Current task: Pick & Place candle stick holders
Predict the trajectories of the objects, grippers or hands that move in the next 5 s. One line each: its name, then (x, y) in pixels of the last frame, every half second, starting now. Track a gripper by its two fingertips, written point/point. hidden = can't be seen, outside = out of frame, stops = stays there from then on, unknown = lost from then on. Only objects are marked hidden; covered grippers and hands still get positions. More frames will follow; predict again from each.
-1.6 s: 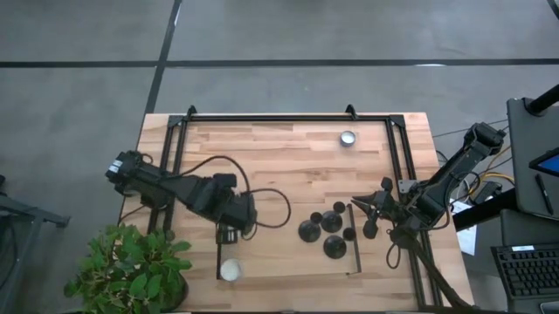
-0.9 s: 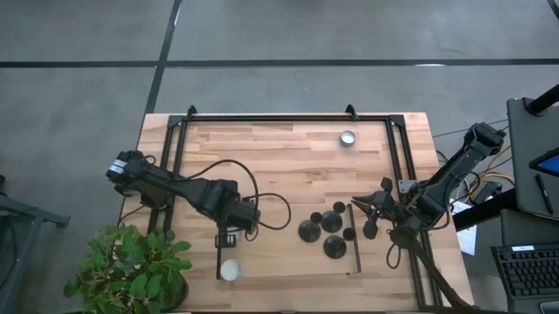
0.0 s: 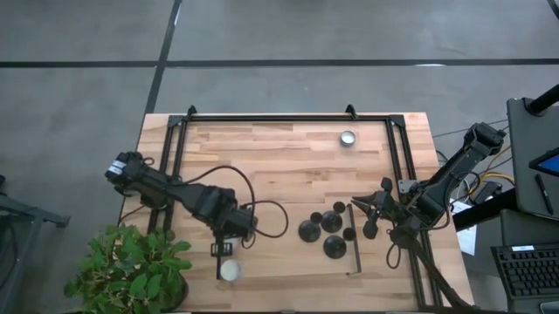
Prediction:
robot's left gripper: (229, 229)/(229, 229) (226, 236)/(226, 236) (230, 227)/(230, 227) (259, 194)/(259, 194) (284, 201)/(284, 201) (279, 200)/(279, 200) (279, 199)/(279, 199) (278, 200)/(278, 200) (278, 200)/(278, 200) (278, 200)/(278, 200) (277, 188)/(277, 194)
robot's right gripper: (351, 200)/(352, 199) (351, 200)/(352, 199) (352, 197)/(352, 195) (353, 173)/(355, 172) (355, 158)/(356, 157) (356, 143)/(358, 143) (350, 134)/(356, 133) (349, 137)/(355, 135) (352, 137)/(355, 136) (355, 134)/(355, 134) (351, 130)/(351, 130)

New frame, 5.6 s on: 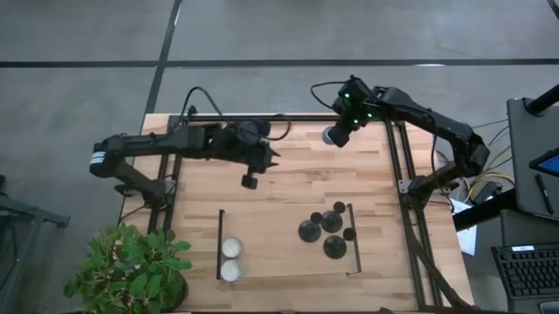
white tealight candle: (330, 135) (321, 140) (319, 145) (316, 149) (314, 153) (314, 153) (314, 153) (314, 152) (314, 152) (311, 154) (309, 157)
robot's left gripper: (279, 156)/(278, 163) (300, 147)/(298, 153) (307, 145)/(305, 151) (305, 143)/(302, 149) (307, 146)/(304, 152) (308, 146)/(306, 152) (309, 148)/(306, 154) (307, 153)/(303, 159) (307, 155)/(305, 158) (306, 153)/(302, 159) (304, 155)/(299, 165)
robot's right gripper: (335, 130)/(335, 130) (324, 133)/(324, 133) (316, 136)/(316, 136) (313, 143)/(313, 143) (314, 144)/(314, 144) (312, 145)/(312, 145) (312, 145)/(312, 145) (312, 146)/(312, 145) (311, 145)/(311, 145) (311, 147)/(311, 147) (308, 150)/(308, 150)

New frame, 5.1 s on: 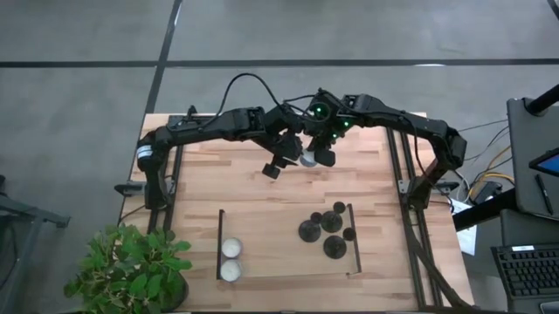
robot's left gripper: (302, 156)/(297, 165) (296, 160)/(291, 169) (292, 156)/(288, 166) (293, 149)/(289, 159) (303, 163)/(298, 173) (303, 161)/(298, 170) (299, 153)/(296, 163) (296, 155)/(293, 162) (294, 159)/(294, 159) stops

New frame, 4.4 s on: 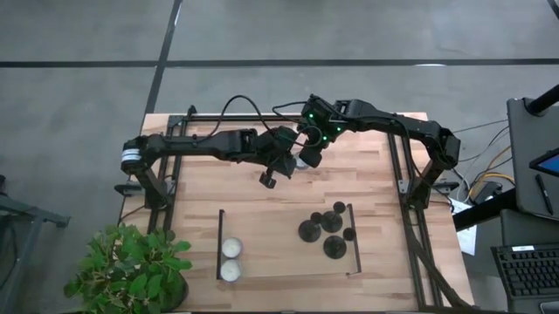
white tealight candle: (300, 160) (300, 161) (300, 162) (299, 162) (299, 162) (299, 162) (298, 163) (298, 164) (297, 164) (295, 165) (290, 181)
robot's left gripper: (294, 159)/(294, 159) (290, 155)/(289, 157) (297, 160)/(293, 170) (295, 163)/(291, 172) (295, 161)/(292, 167) (293, 165)/(293, 165) (293, 164)/(293, 164) (290, 160)/(290, 160) (285, 163)/(285, 163) (281, 168)/(281, 168) (264, 161)/(264, 161)
robot's right gripper: (302, 154)/(302, 154) (303, 154)/(303, 154) (301, 154)/(301, 154) (301, 154)/(301, 154) (299, 155)/(299, 155) (299, 154)/(299, 154) (299, 155)/(299, 155) (299, 155)/(299, 155) (300, 155)/(300, 155) (297, 154)/(297, 154) (291, 170)/(291, 170)

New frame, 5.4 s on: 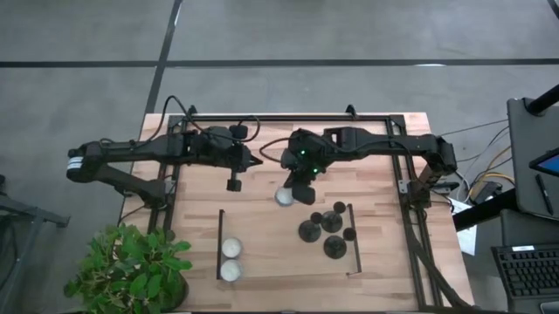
white tealight candle: (285, 196) (280, 204) (277, 211) (277, 217) (278, 220) stops
robot's left gripper: (262, 161)/(262, 161) (262, 161)/(262, 161) (262, 161)/(262, 161) (262, 161)/(262, 161) (262, 161)/(262, 161) (263, 164)/(263, 164) (264, 173)/(264, 174) (262, 183)/(256, 194) (258, 195)/(250, 204) (261, 191)/(253, 202) (265, 188)/(259, 198)
robot's right gripper: (285, 187)/(285, 187) (282, 196)/(282, 196) (276, 200)/(276, 200) (276, 207)/(276, 207) (278, 211)/(278, 211) (279, 212)/(279, 212) (276, 212)/(275, 206) (281, 200)/(281, 193) (289, 167)/(290, 162) (295, 151)/(295, 151) (320, 157)/(320, 157)

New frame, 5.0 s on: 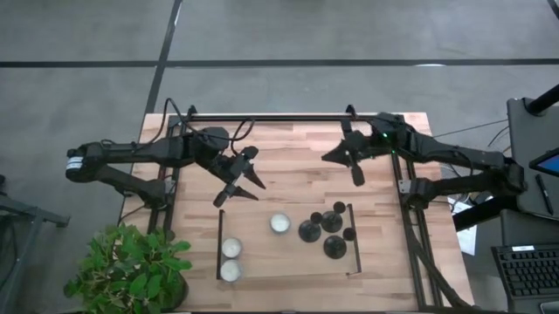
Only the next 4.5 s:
white tealight candle: (279, 223) (279, 223) (279, 223) (278, 222) (272, 220) (260, 218) (246, 222) (237, 219) (233, 222) (236, 226)
robot's left gripper: (265, 188)/(259, 198) (269, 212)/(264, 220) (276, 224)/(271, 231) (277, 228)/(274, 232) (273, 229)/(273, 229) (258, 225)/(258, 225) (246, 230)/(246, 230) (239, 230)/(239, 230) (233, 232)/(233, 232) (236, 233)/(236, 235)
robot's right gripper: (320, 157)/(320, 157) (334, 169)/(334, 169) (338, 170)/(338, 170) stops

